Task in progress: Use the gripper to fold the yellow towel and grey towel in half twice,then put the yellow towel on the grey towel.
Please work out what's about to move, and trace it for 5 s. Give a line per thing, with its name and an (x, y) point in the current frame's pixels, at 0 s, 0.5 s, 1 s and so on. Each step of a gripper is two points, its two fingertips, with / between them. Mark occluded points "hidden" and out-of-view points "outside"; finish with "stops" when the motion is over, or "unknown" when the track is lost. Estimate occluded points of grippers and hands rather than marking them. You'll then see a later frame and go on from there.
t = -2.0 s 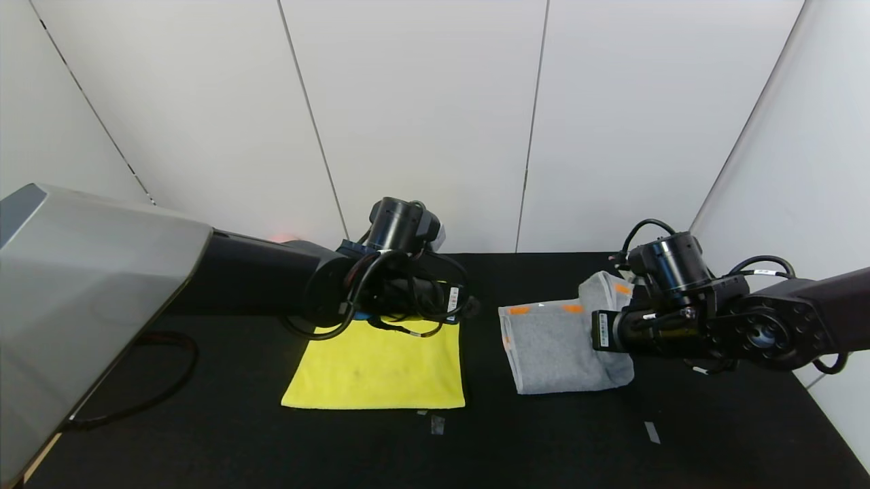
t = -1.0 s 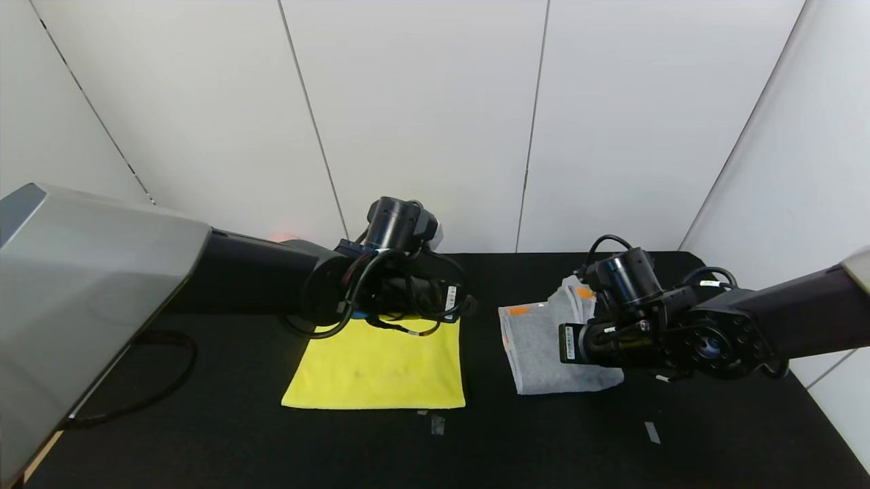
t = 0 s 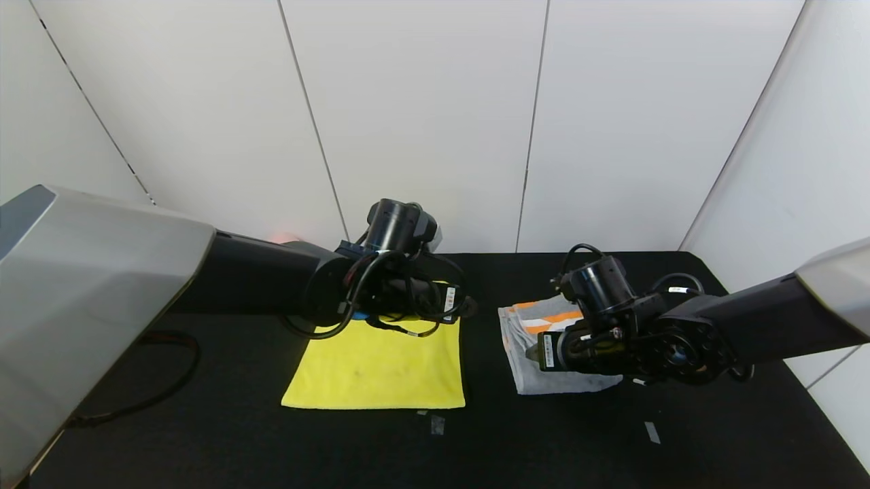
robot's left gripper: (415, 298)/(470, 307) (408, 298)/(463, 306) (388, 296)/(443, 302) (339, 311)/(396, 313) (292, 318)/(348, 315) (263, 342)/(316, 336) (252, 365)/(306, 361) (262, 377)/(314, 375) (273, 387)/(323, 387) (276, 392)/(326, 392) (278, 395)/(327, 395)
robot's right gripper: (531, 354)/(568, 355) (511, 351)/(559, 349) (484, 343)/(540, 339) (461, 351)/(518, 343) (442, 359)/(500, 349) (435, 370)/(491, 358) (431, 374)/(487, 363) (432, 383)/(486, 373) (430, 386)/(484, 377) stops

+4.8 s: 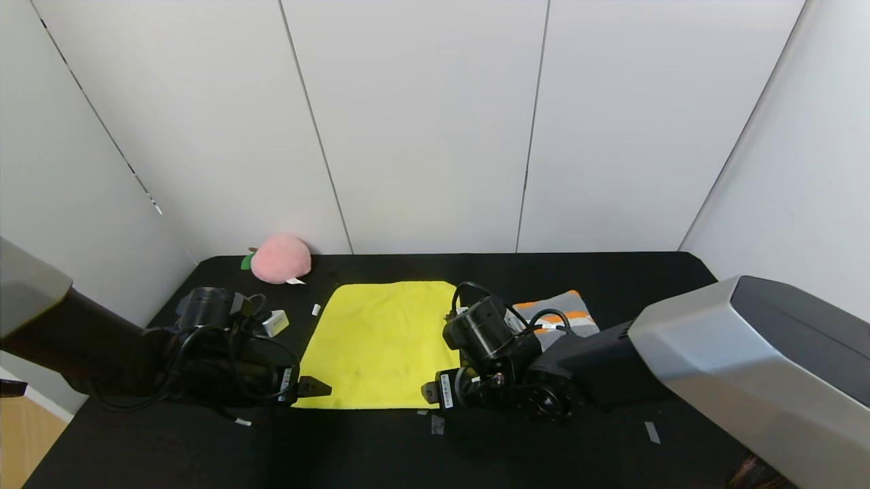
robot's left gripper: (277, 394)/(326, 393) (280, 395)/(329, 394) (285, 395)/(328, 395) (309, 391)/(312, 392) (309, 392)/(312, 392) (308, 391)/(312, 391) (309, 391)/(312, 391) (309, 391)/(312, 391) (309, 391)/(312, 391) (307, 395)/(310, 395) (298, 398)/(302, 398)
robot's right gripper: (429, 389)/(483, 379) (430, 392)/(484, 381) (430, 392)/(484, 382) (431, 392)/(484, 382) (430, 392)/(484, 383) (426, 394)/(479, 387) (419, 402)/(473, 393) (433, 403)/(462, 398) (446, 401)/(450, 401) (449, 398)/(453, 398) (454, 399)/(458, 398)

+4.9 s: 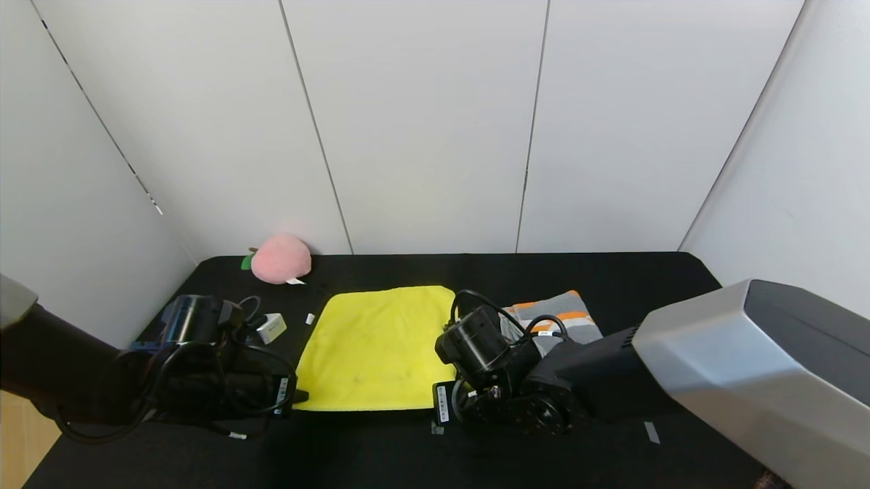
yellow towel: (382, 353) (381, 363) (380, 377) (379, 392) (378, 393) (377, 393) (377, 382) (379, 374) stops
robot's left gripper: (299, 398)/(303, 398) (288, 406)/(292, 406) (276, 418)/(280, 419) (269, 418)/(273, 419) (264, 421)/(268, 422) (269, 419)/(273, 419) (284, 402)/(287, 402) (293, 388)/(296, 388) (292, 374)/(296, 374) (296, 360)/(299, 360) (298, 354)/(301, 354)
robot's right gripper: (454, 399)/(458, 398) (461, 408)/(465, 408) (469, 430)/(473, 429) (473, 442)/(478, 440) (471, 442)/(476, 440) (465, 434)/(470, 433) (457, 411)/(462, 410) (454, 386)/(458, 385) (445, 373)/(448, 373) (445, 361)/(448, 361) (441, 343)/(445, 342)

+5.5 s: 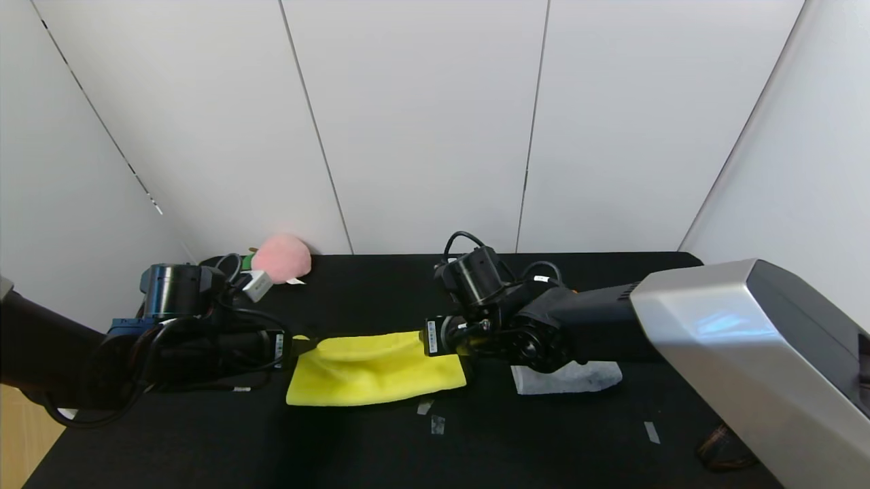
robot's left gripper: (287, 345)/(312, 345) (273, 337)/(314, 338) (268, 334)/(315, 334) (265, 332)/(315, 332) (264, 331)/(314, 331) stops
robot's right gripper: (425, 335)/(457, 332) (423, 326)/(467, 324) (424, 324)/(473, 321) (428, 326)/(478, 324) (431, 336)/(482, 334) (426, 351)/(477, 348) (425, 364)/(476, 360) (420, 368)/(471, 363) (420, 372)/(460, 368) (438, 371)/(442, 370) (452, 357)/(457, 357)

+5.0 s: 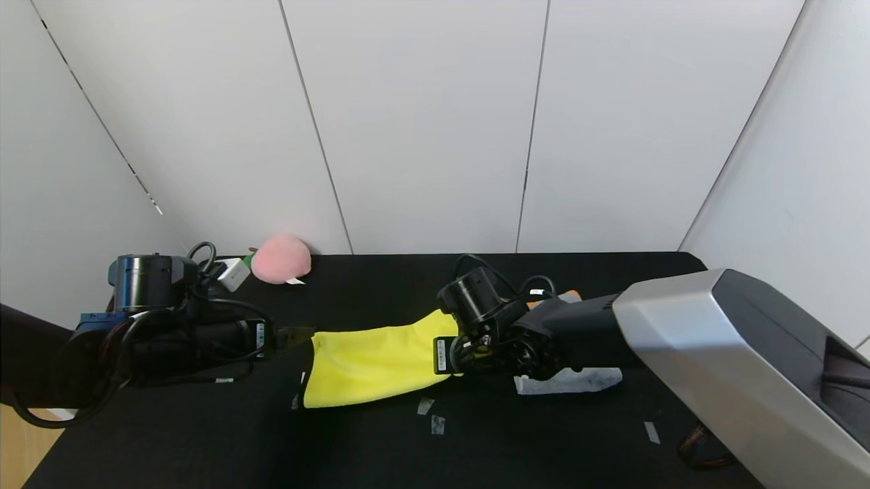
yellow towel: (393, 360) (420, 350) (442, 343) (444, 343) (434, 345) (423, 348) (416, 352) stops
robot's right gripper: (452, 357)/(457, 357) (478, 336)/(482, 337) (500, 331)/(504, 331) (496, 328)/(501, 329) (473, 329)/(478, 329) (448, 333)/(453, 333) (426, 345)/(431, 344) (419, 355)/(423, 354) (408, 357)/(422, 354) (380, 361)/(420, 351) (351, 369)/(403, 352)

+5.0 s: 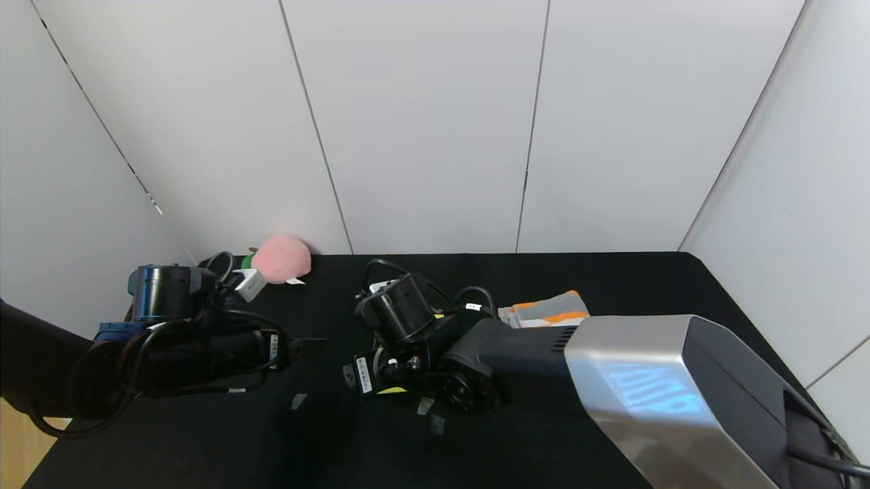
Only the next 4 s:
robot's left gripper: (272, 343)/(322, 345) (272, 343)/(322, 345) (272, 343)/(323, 345) (273, 343)/(323, 345) (274, 345)/(324, 346) (309, 358)/(355, 354) (326, 360)/(368, 357) (347, 355)/(388, 352) (354, 364)/(394, 361)
robot's right gripper: (351, 369)/(403, 352) (330, 395)/(388, 371) (325, 416)/(383, 389) (323, 404)/(383, 377) (329, 374)/(391, 351) (392, 337)/(448, 324) (409, 332)/(462, 322) (410, 340)/(461, 330) (411, 347)/(460, 337)

